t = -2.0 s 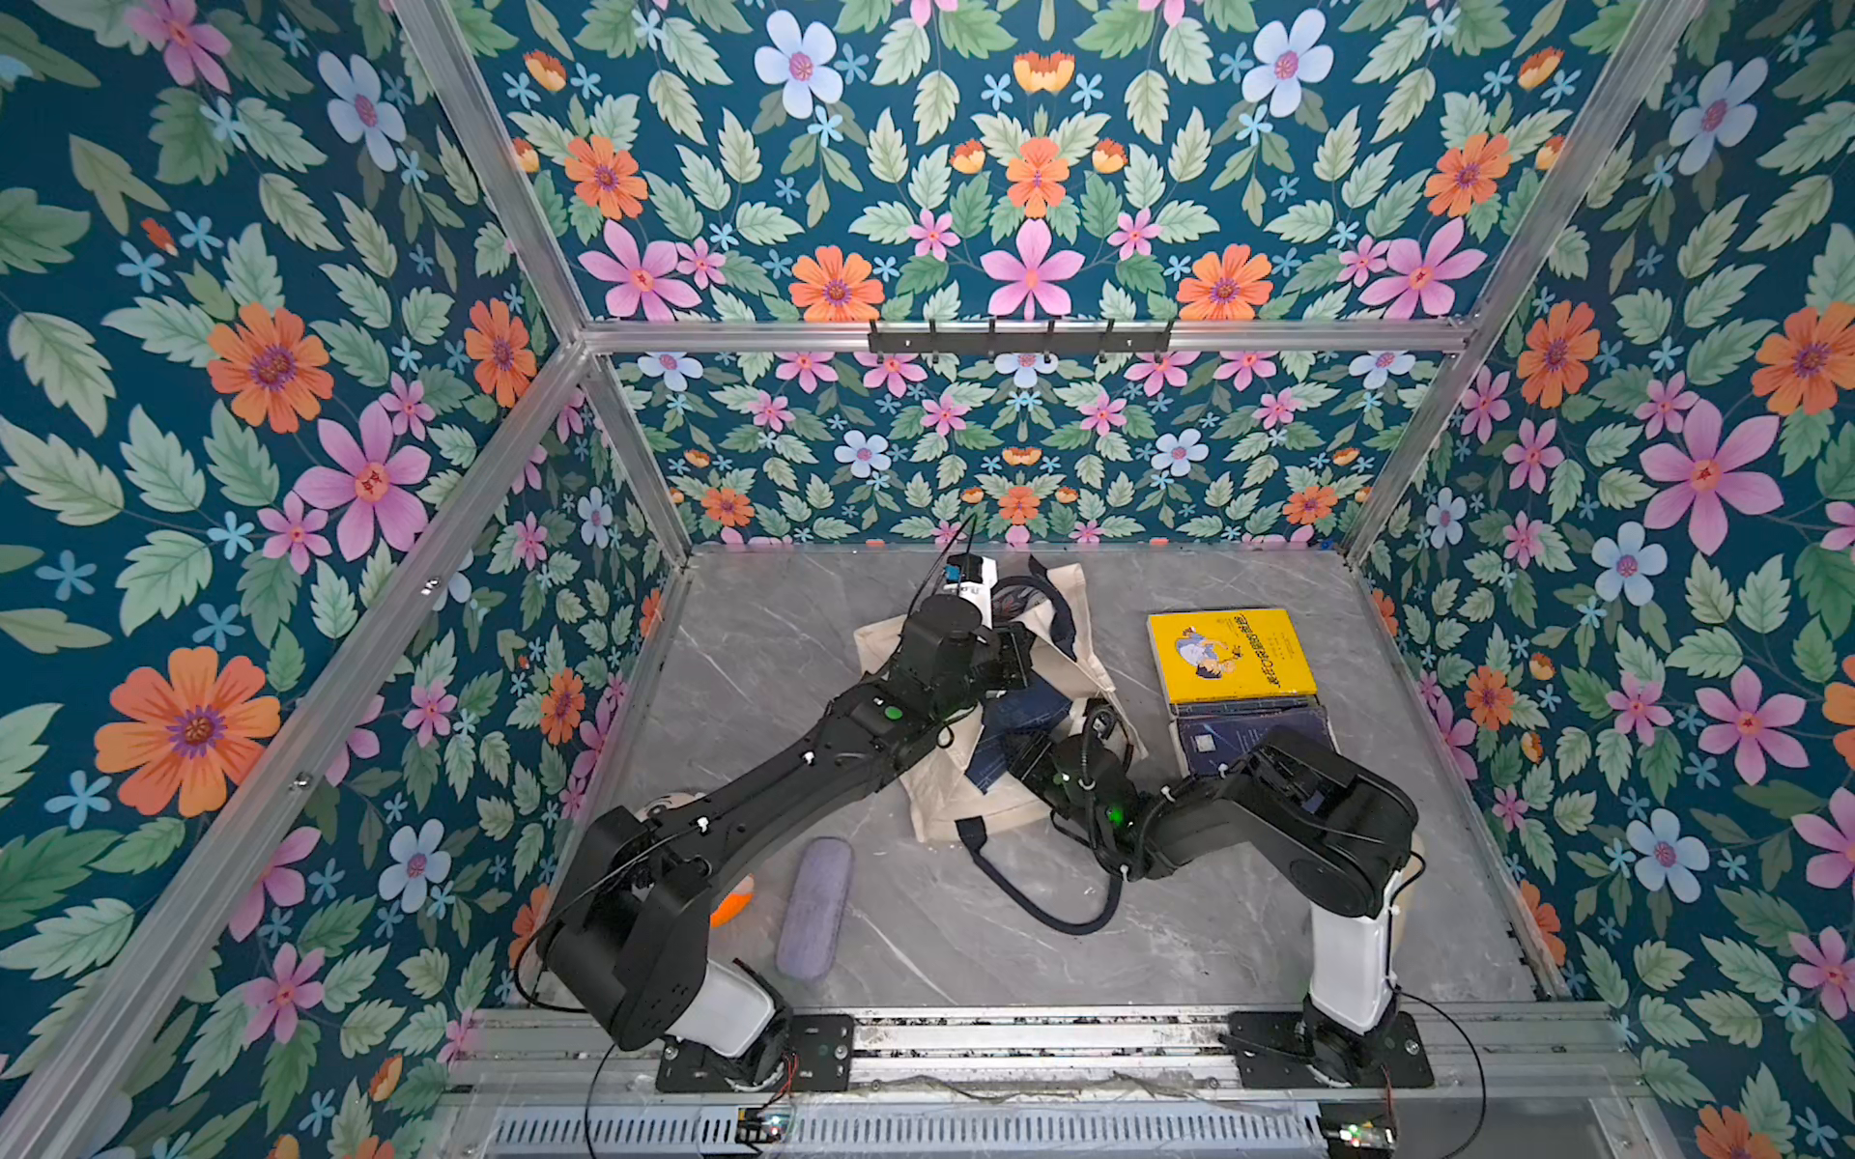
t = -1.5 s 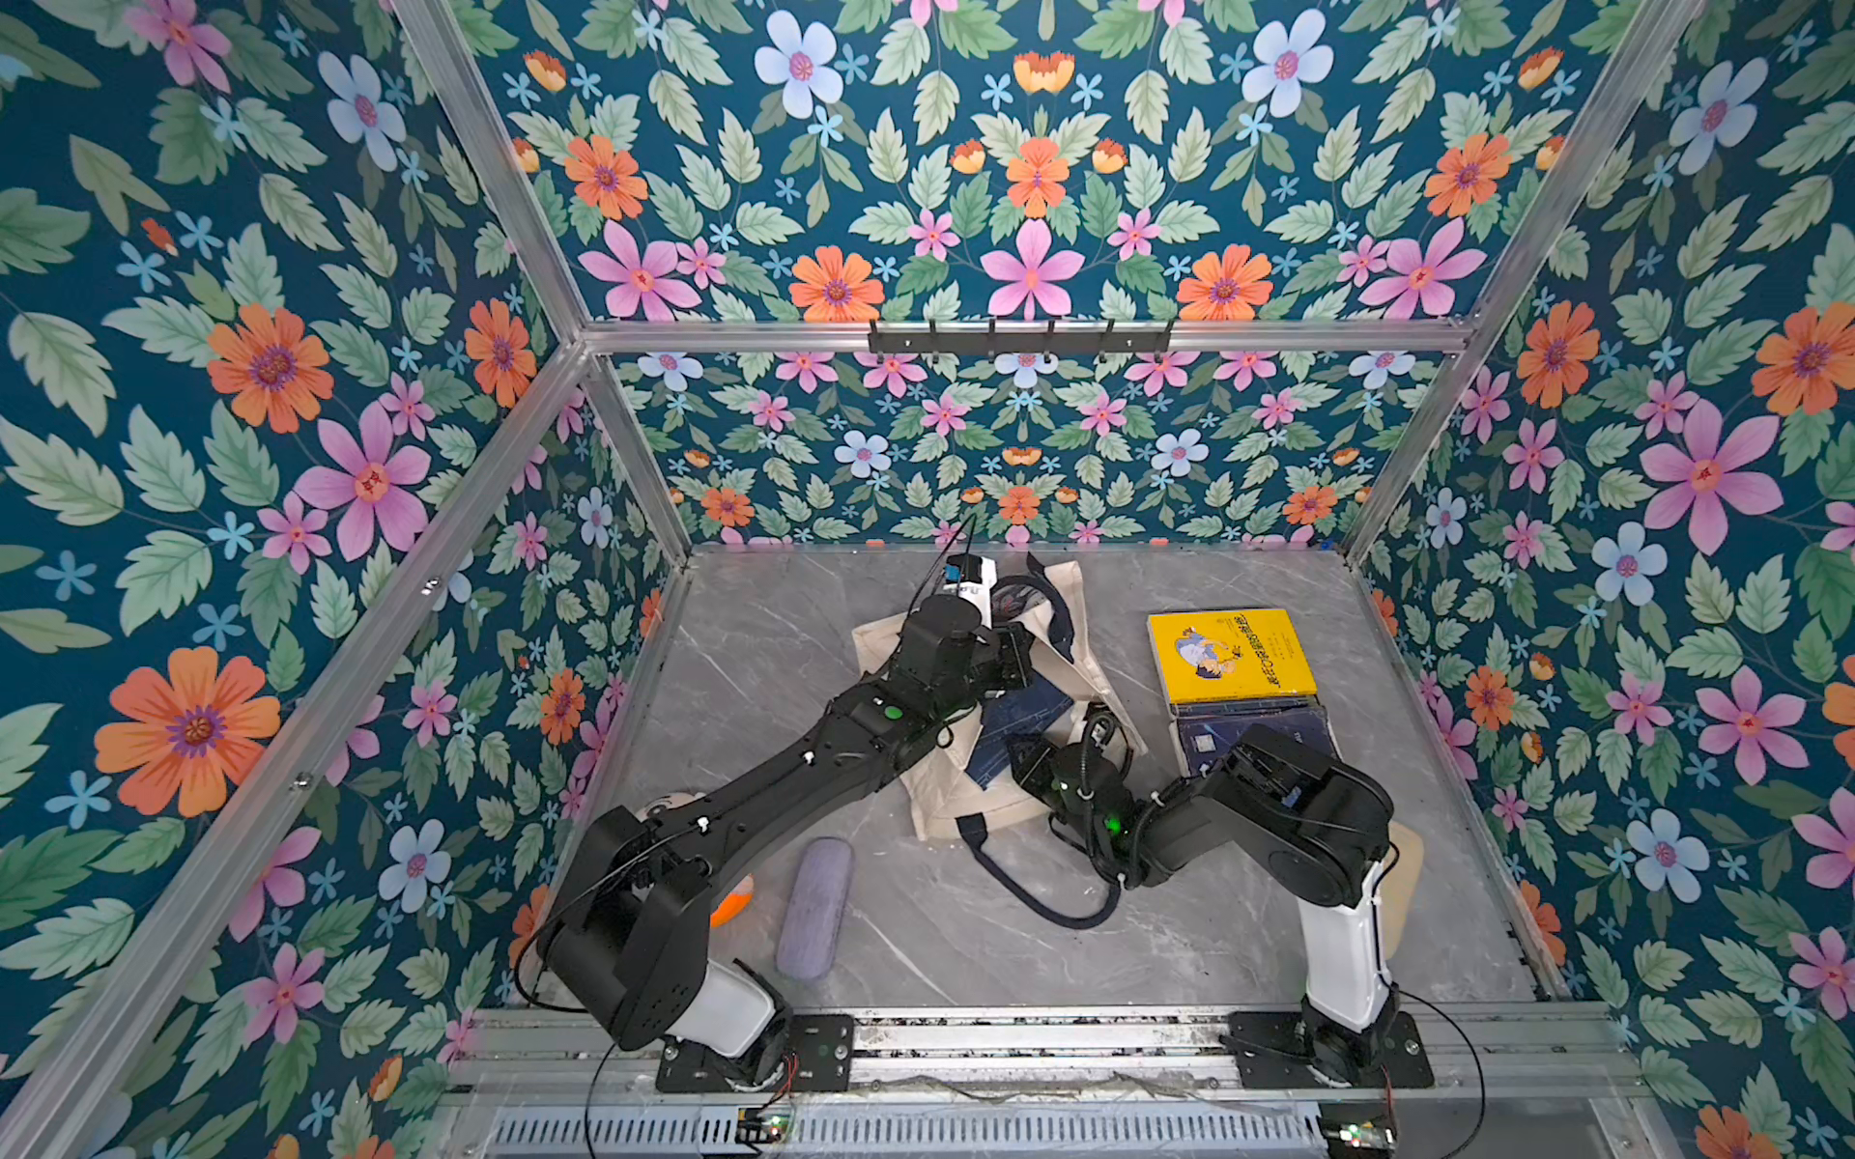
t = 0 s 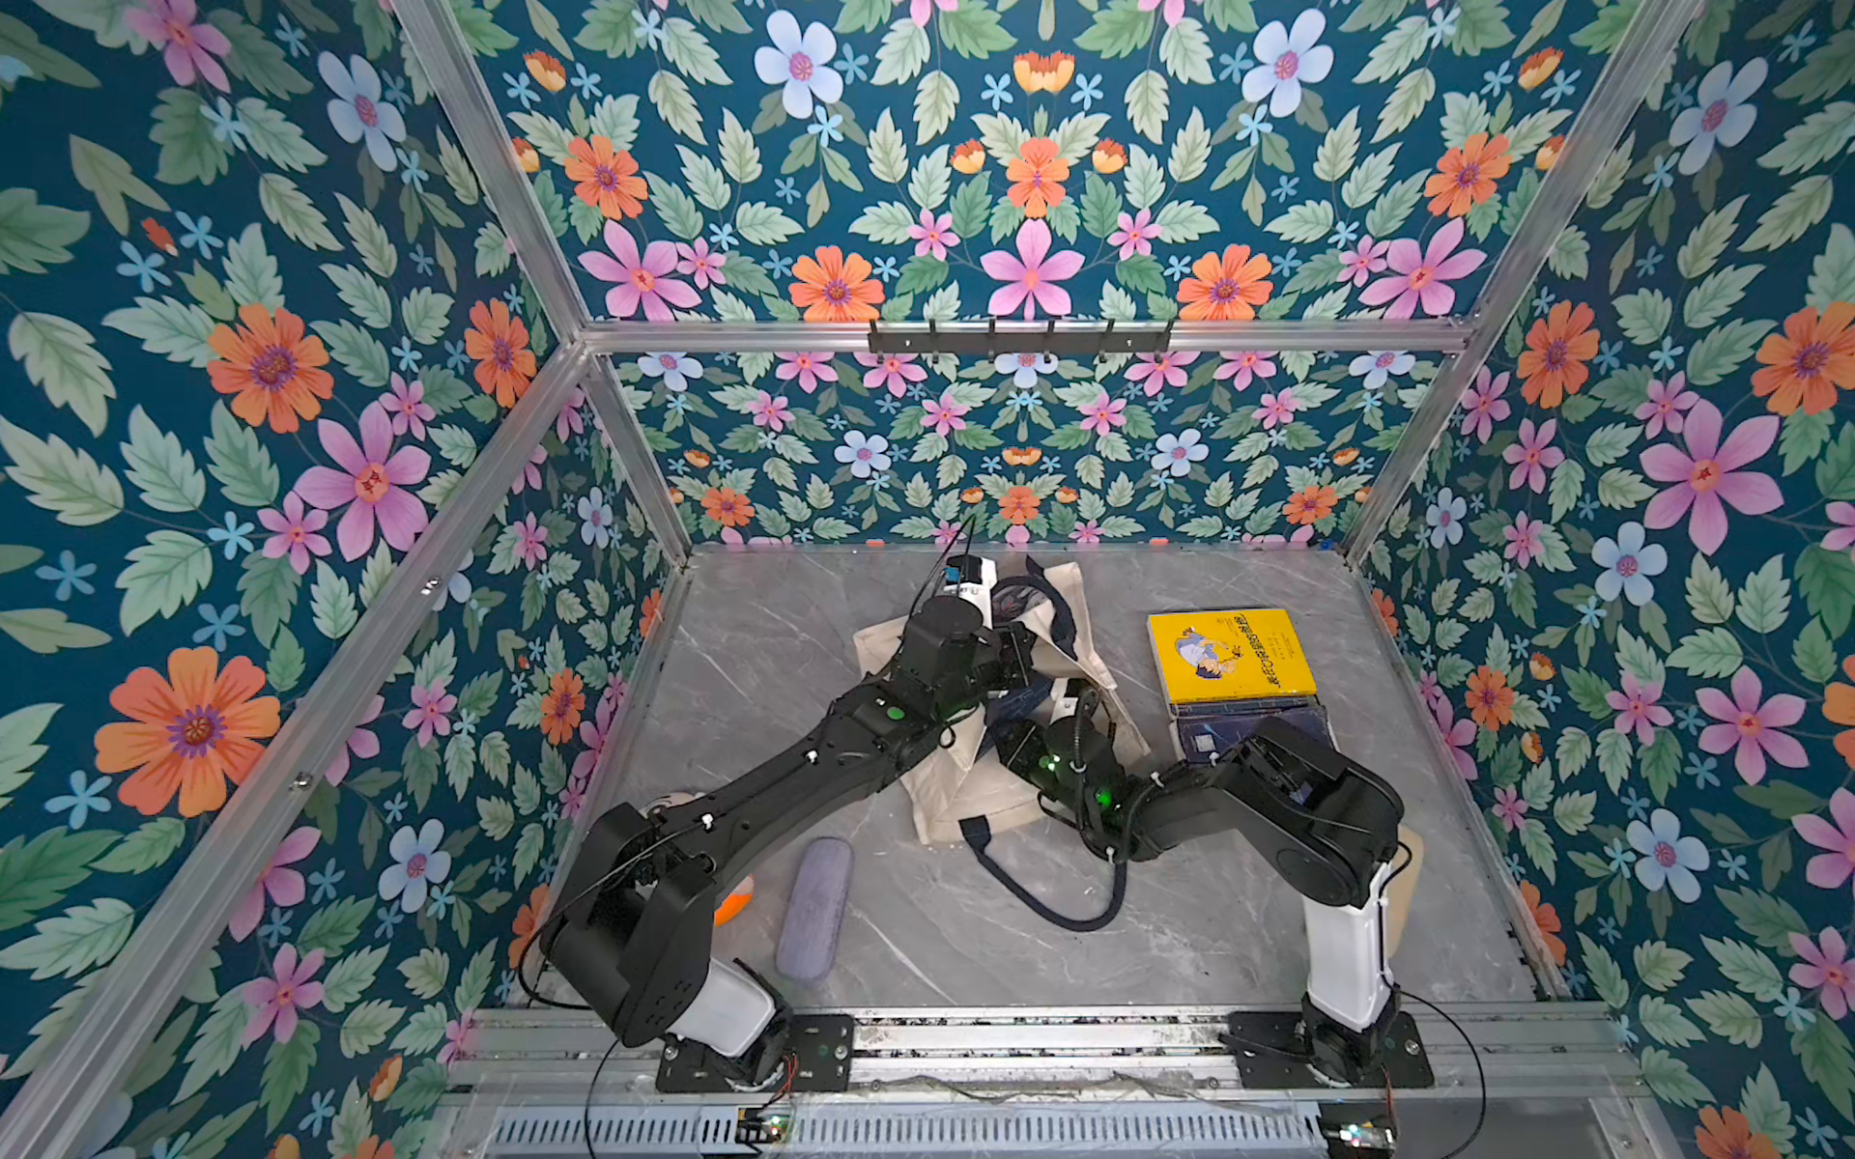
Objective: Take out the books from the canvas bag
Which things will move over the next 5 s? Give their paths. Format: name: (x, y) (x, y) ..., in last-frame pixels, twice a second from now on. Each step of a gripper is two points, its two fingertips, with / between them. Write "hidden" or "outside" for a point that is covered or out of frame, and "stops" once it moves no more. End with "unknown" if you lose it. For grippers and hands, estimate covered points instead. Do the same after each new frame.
navy book with short yellow label: (1003, 698) (1003, 710) (1026, 724) (1122, 710) (1184, 669) (1246, 629) (1246, 640) (1229, 649) stops
right gripper: (997, 727)/(1009, 719) (1006, 742)/(1014, 733) (1038, 756)/(1046, 748) (1154, 736)/(1162, 727) (1206, 698)/(1214, 690) (1258, 661)/(1267, 652) (1252, 666)/(1261, 658) (1229, 664)/(1240, 652) (1220, 664)/(1238, 646) (1139, 727)/(1156, 700) (1053, 771)/(1070, 741)

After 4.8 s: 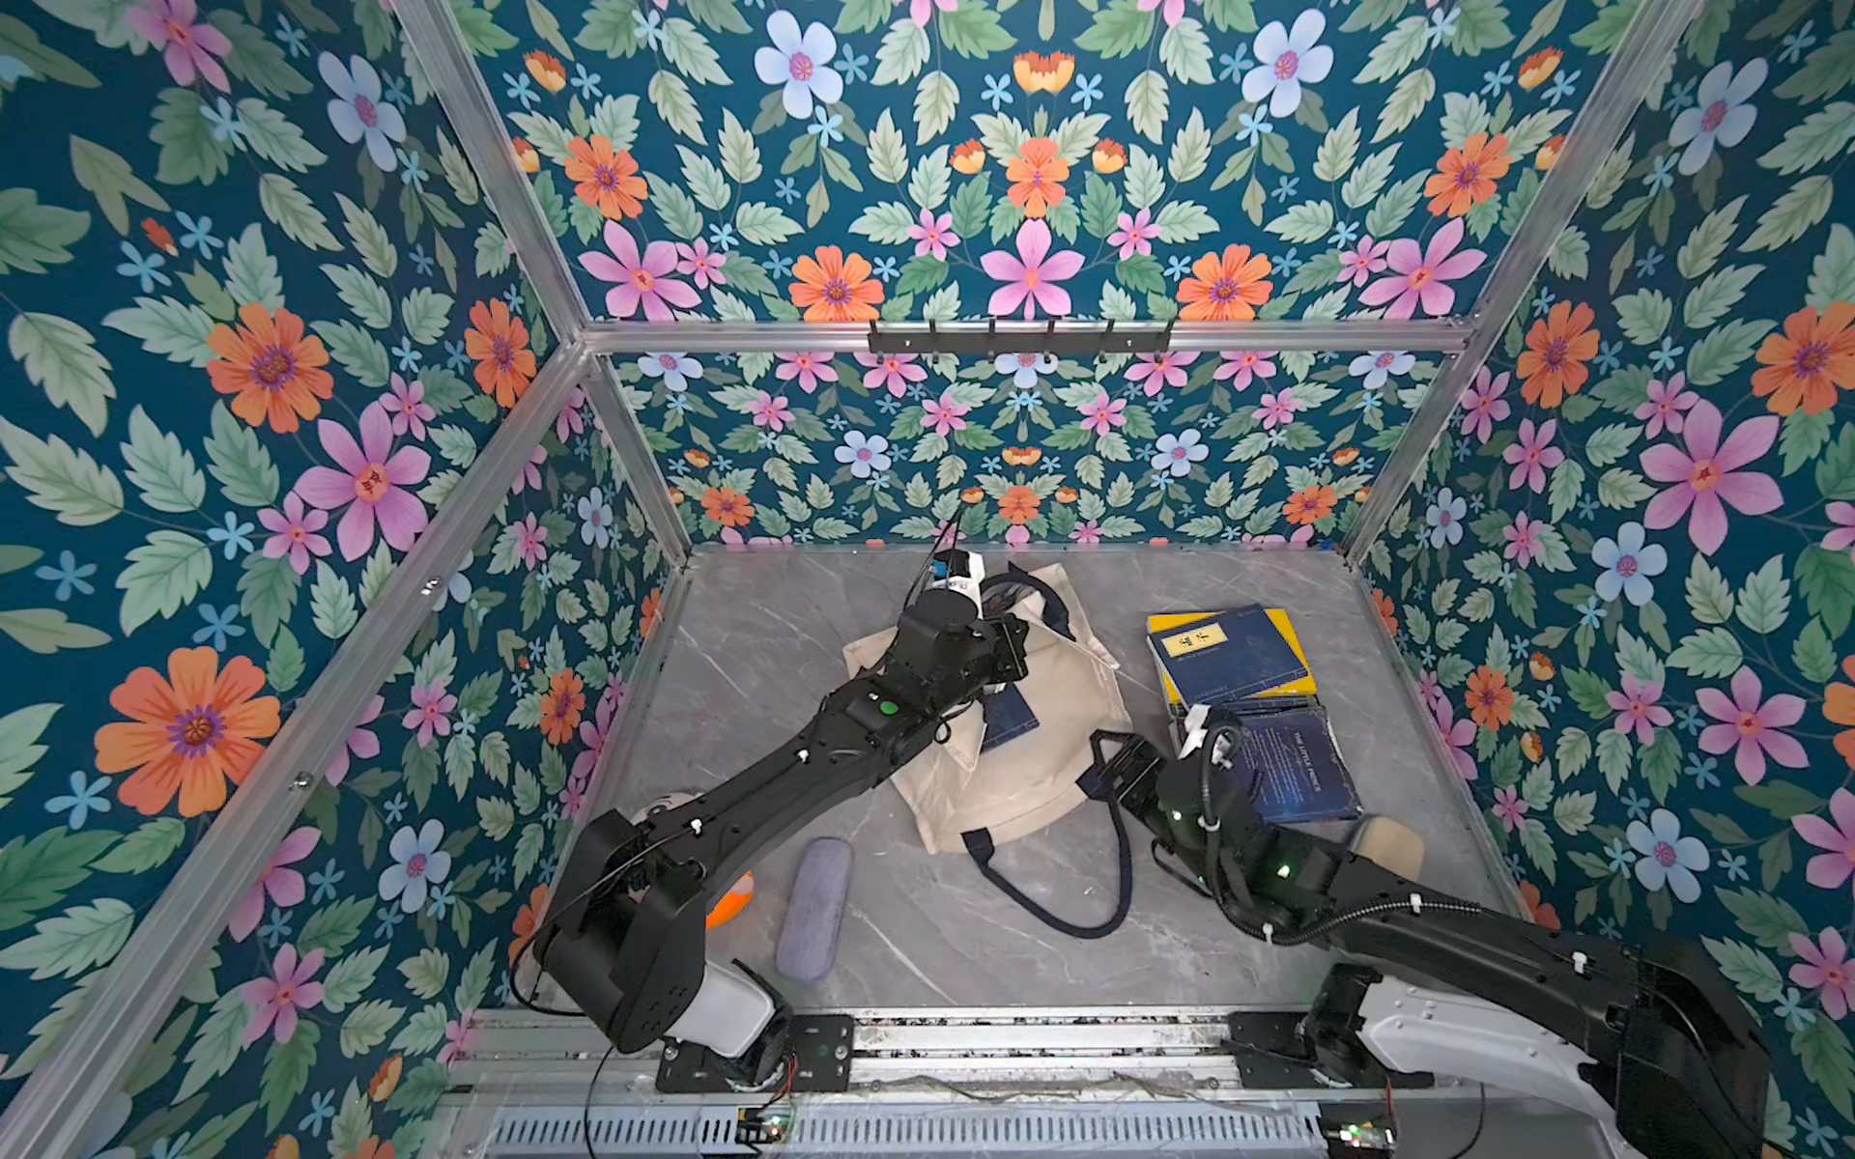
navy book with long yellow label: (983, 695) (985, 698) (988, 698) (988, 695) hidden hidden hidden (1007, 735) (1098, 756) (1227, 762) (1271, 775)
right gripper: (1090, 765)/(1107, 733) (997, 779)/(1014, 753) (977, 765)/(1000, 736) (977, 748)/(1000, 719) (987, 725)/(1007, 701) (997, 703)/(1013, 683) (1005, 704)/(1017, 690) (1020, 731)/(1029, 723) (1114, 738)/(1123, 729) (1245, 753)/(1253, 744) (1287, 774)/(1296, 765)

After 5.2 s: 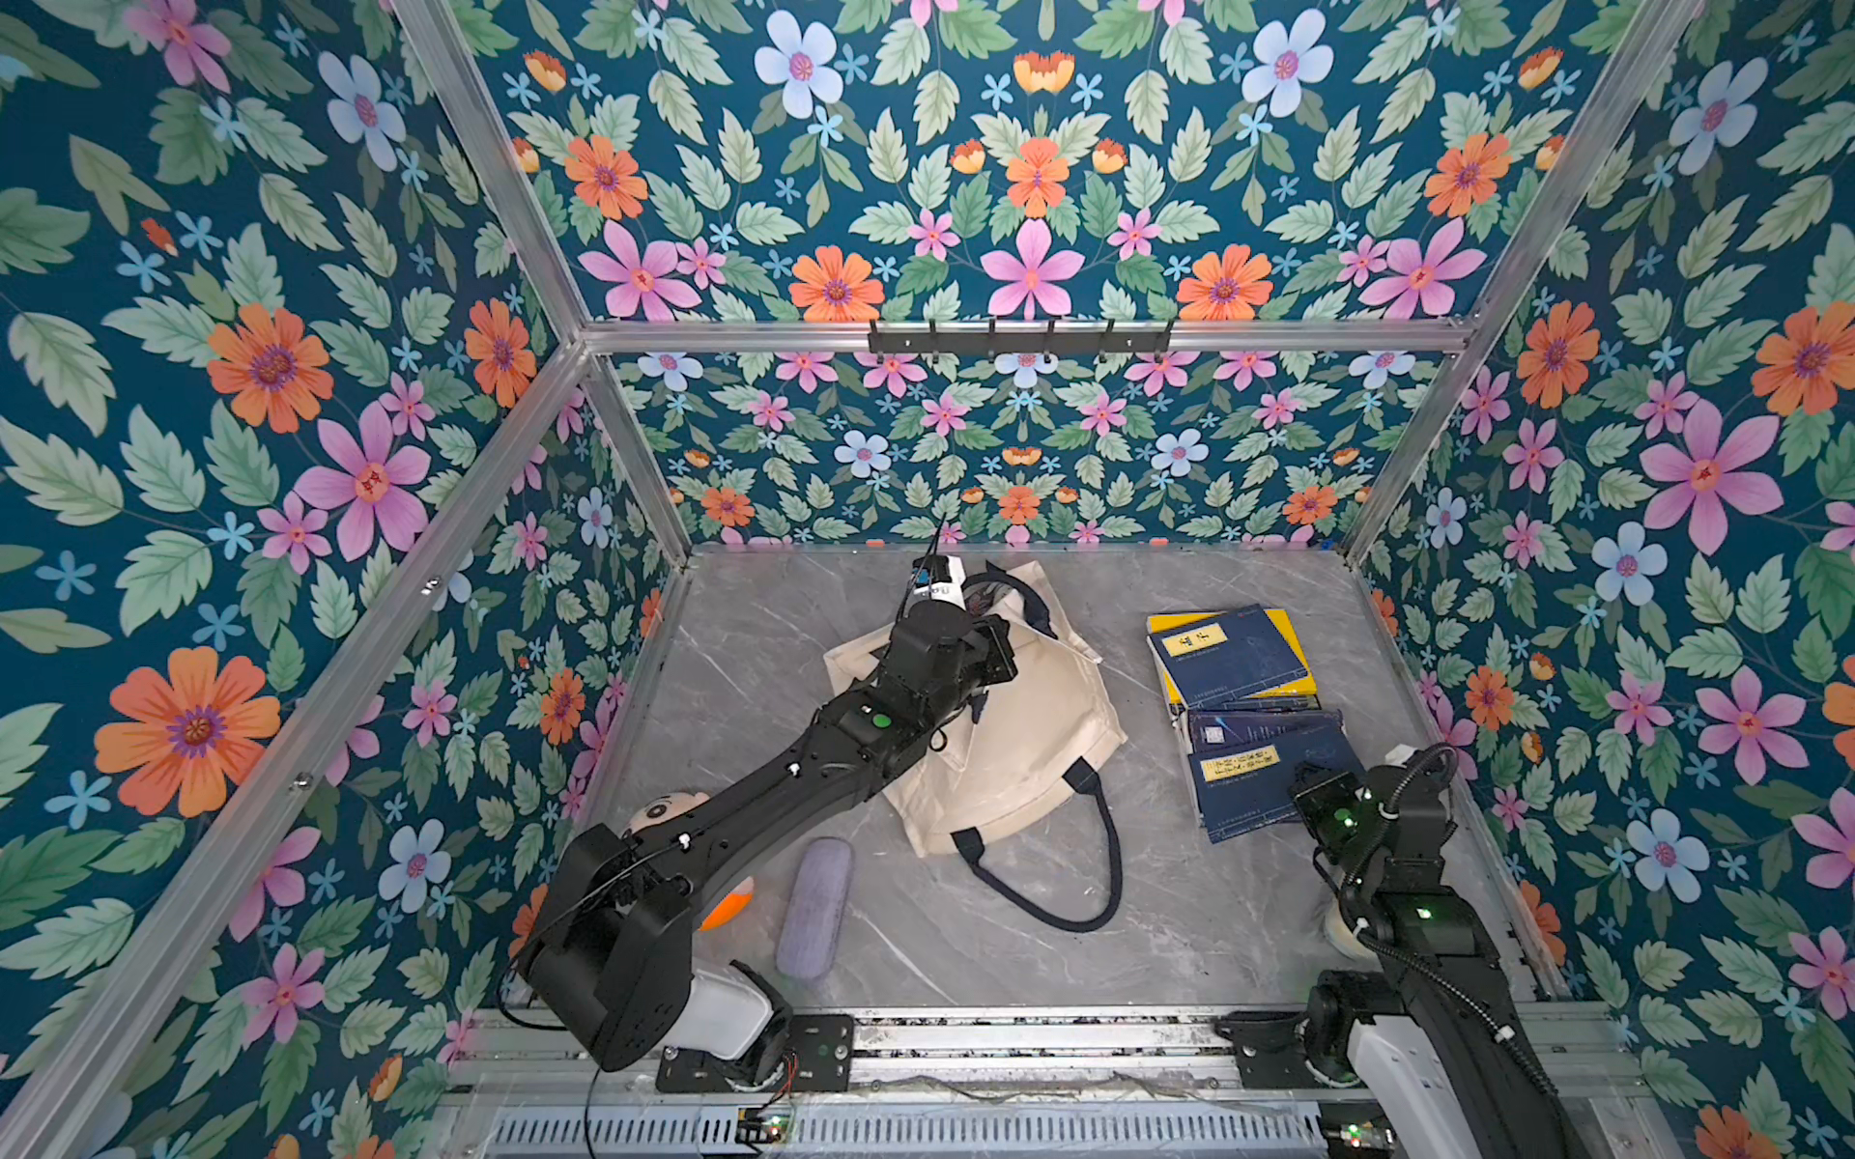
cream canvas bag with navy handles: (980, 710) (980, 710) (980, 710) (980, 710) (983, 710) (987, 709) (1006, 696) (1006, 701) (1010, 699) (1017, 676) (1024, 639)
left gripper: (997, 629)/(1006, 637) (997, 629)/(1006, 637) (997, 629)/(1006, 637) (1000, 629)/(1009, 637) (1003, 626)/(1012, 635) (1005, 624)/(1014, 633) (994, 597)/(1002, 606) (986, 597)/(995, 606) (989, 597)/(998, 606) (959, 577)/(972, 595) (899, 566)/(942, 592)
right gripper: (1293, 777)/(1301, 768) (1297, 772)/(1306, 763) (1293, 770)/(1302, 761) (1290, 762)/(1305, 746) (1296, 762)/(1323, 724) (1292, 760)/(1329, 726) (1117, 810)/(1141, 787) (1094, 792)/(1120, 770) (1079, 767)/(1096, 756) (1083, 735)/(1096, 721) (1102, 709)/(1118, 685)

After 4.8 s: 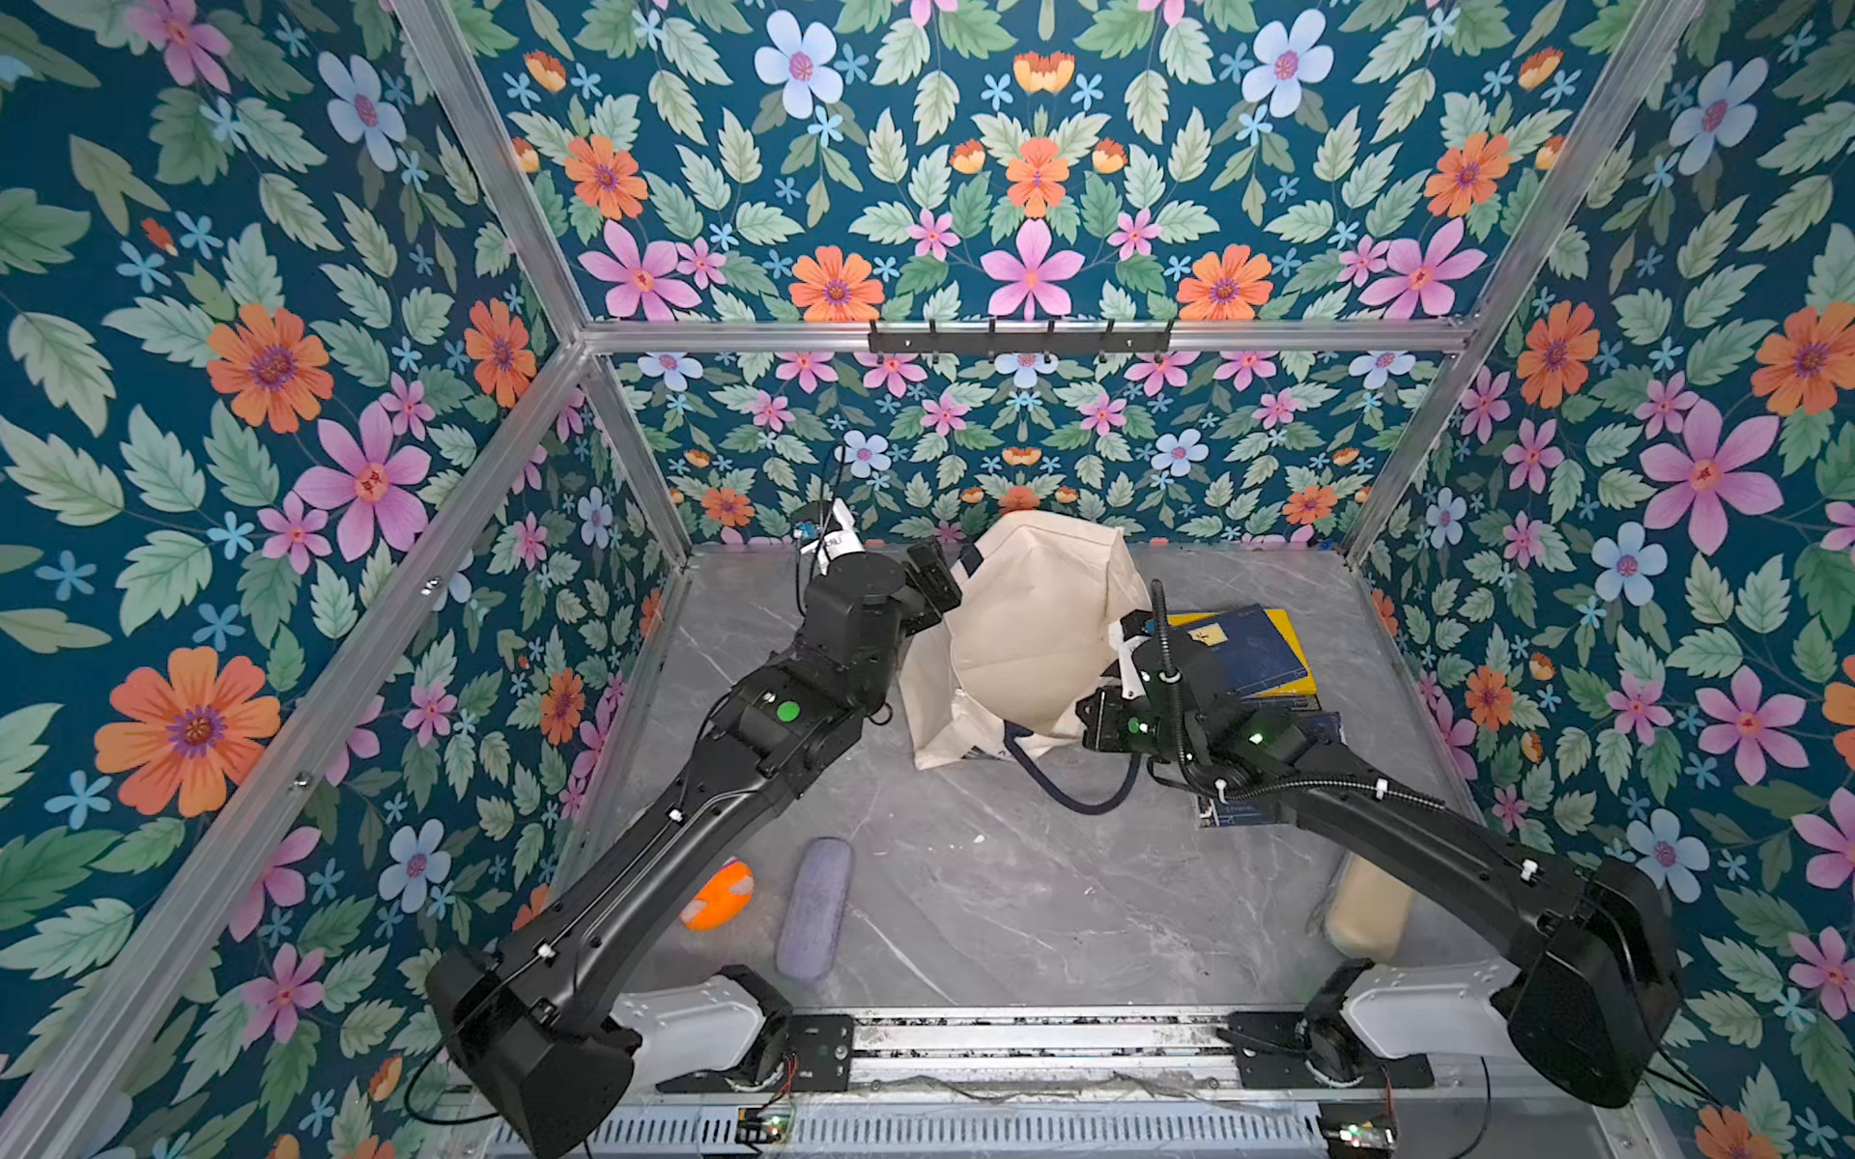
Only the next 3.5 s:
left gripper: (933, 548)/(959, 588) (859, 587)/(921, 596) (784, 626)/(883, 605) (723, 664)/(848, 620) (714, 695)/(829, 664) (706, 727)/(810, 707) stops
right gripper: (1078, 716)/(1096, 695) (1129, 701)/(1144, 673) (1180, 687)/(1193, 650) (1220, 682)/(1236, 639) (1217, 719)/(1255, 675) (1215, 755)/(1274, 711) (1222, 744)/(1281, 705) (1223, 739)/(1281, 701)

